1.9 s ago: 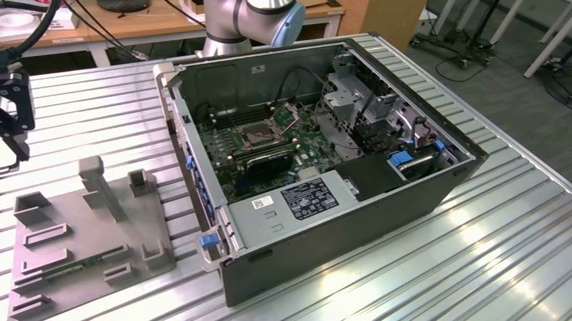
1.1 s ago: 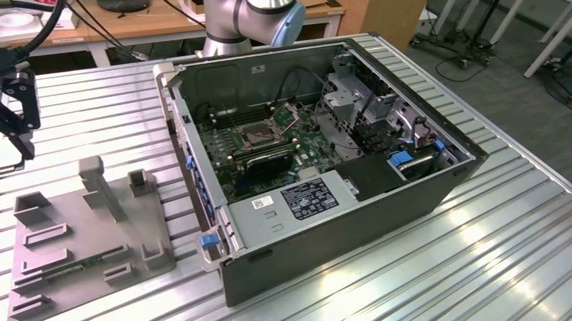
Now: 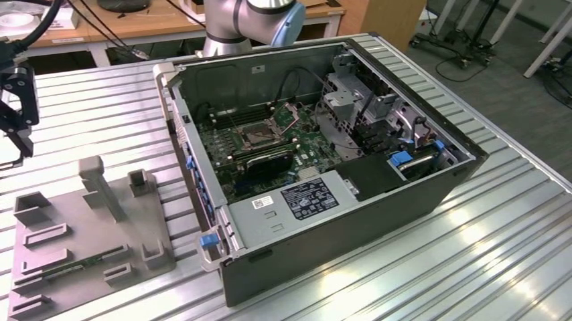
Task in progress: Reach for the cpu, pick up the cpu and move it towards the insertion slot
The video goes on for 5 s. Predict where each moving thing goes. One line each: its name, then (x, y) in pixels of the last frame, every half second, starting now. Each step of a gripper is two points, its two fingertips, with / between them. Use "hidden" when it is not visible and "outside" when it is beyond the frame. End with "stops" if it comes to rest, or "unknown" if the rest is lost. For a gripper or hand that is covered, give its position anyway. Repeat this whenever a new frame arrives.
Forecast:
silver square CPU chip: (0, 158) (0, 155) (2, 153) (4, 152) (6, 151) (9, 151) (12, 150) (17, 149) (21, 148) (26, 147) (29, 147)
black two-finger gripper: (0, 169)/(27, 155) (0, 166)/(26, 153) (0, 164)/(30, 151) (0, 162)/(37, 150) (0, 161)/(39, 149) (0, 161)/(41, 148) (0, 160)/(44, 148) (1, 159)/(48, 147) (1, 158)/(52, 146) (2, 157)/(56, 146) (3, 157)/(59, 145)

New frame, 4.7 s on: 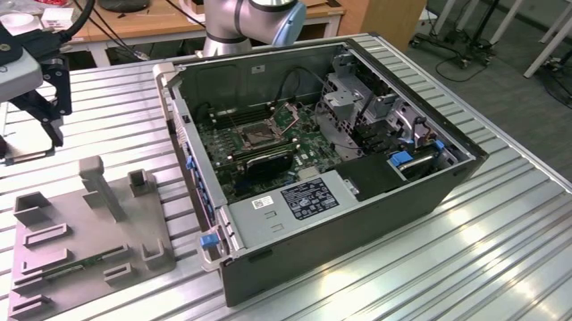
silver square CPU chip: (28, 147) (29, 147) (31, 147) (32, 146) (34, 146) (36, 146) (38, 145) (41, 145) stops
black two-finger gripper: (2, 157)/(58, 145) (4, 156)/(60, 145) (5, 156)/(62, 144) (7, 156)/(63, 144) (9, 155)/(65, 144) (11, 155)/(67, 143) (13, 155)/(69, 143) (16, 154)/(70, 143) stops

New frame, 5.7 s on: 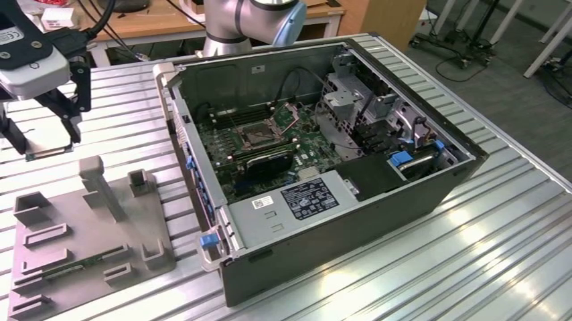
silver square CPU chip: (47, 144) (49, 143) (50, 143) (52, 142) (54, 142) (56, 141) (58, 141) (60, 141) (62, 140) stops
black two-finger gripper: (22, 152)/(76, 141) (24, 152)/(78, 141) (26, 152)/(79, 140) (28, 151)/(81, 140) (31, 151)/(83, 140) (33, 151)/(85, 139) (34, 150)/(86, 139) (36, 150)/(87, 139) (38, 149)/(89, 139) stops

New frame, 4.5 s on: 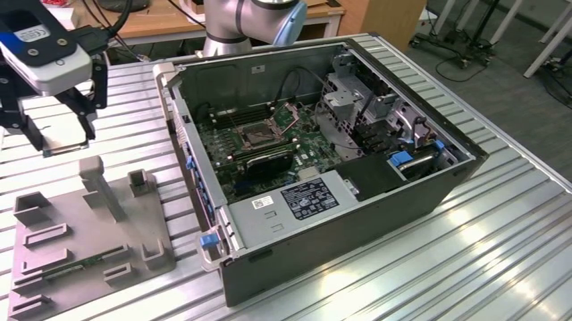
silver square CPU chip: (63, 139) (65, 138) (67, 138) (68, 138) (71, 138) (73, 137) (75, 137) (79, 136) (82, 135) (85, 134) (88, 134)
black two-finger gripper: (40, 149)/(91, 138) (41, 148)/(92, 138) (43, 148)/(94, 137) (45, 148)/(96, 137) (47, 147)/(98, 137) (49, 147)/(99, 136) (52, 146)/(102, 136) (56, 146)/(105, 135) (60, 145)/(108, 134) (63, 144)/(111, 134) (65, 143)/(114, 133)

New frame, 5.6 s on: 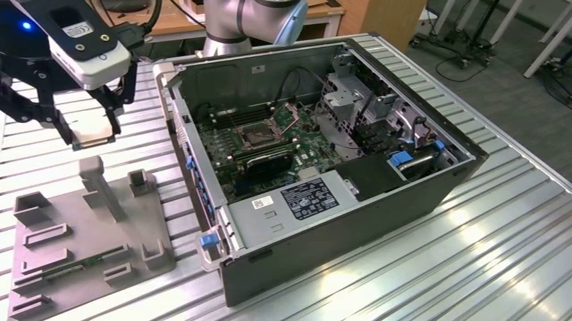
silver square CPU chip: (91, 133) (93, 132) (95, 132) (96, 131) (97, 131) (99, 130) (101, 130) (103, 129) stops
black two-finger gripper: (69, 143)/(117, 132) (70, 142)/(118, 132) (72, 142)/(120, 131) (74, 141)/(121, 131) (75, 141)/(122, 131) (77, 141)/(124, 131) (78, 140)/(126, 130) (81, 139)/(127, 129) stops

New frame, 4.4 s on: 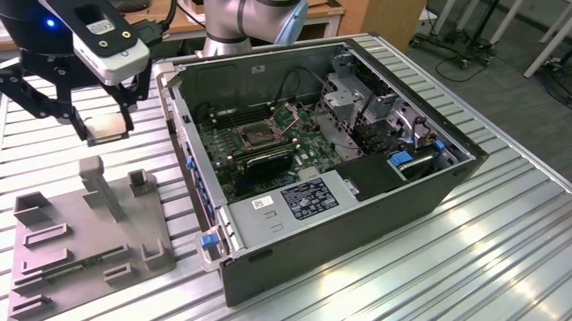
silver square CPU chip: (105, 128) (107, 128) (108, 128) (110, 128) (112, 127) (114, 127) (116, 126) (117, 126) stops
black two-finger gripper: (83, 138)/(130, 129) (85, 138)/(131, 129) (87, 138)/(133, 128) (88, 137)/(134, 128) (91, 137)/(136, 127) (92, 136)/(138, 127) (94, 136)/(139, 127) (95, 136)/(141, 126) stops

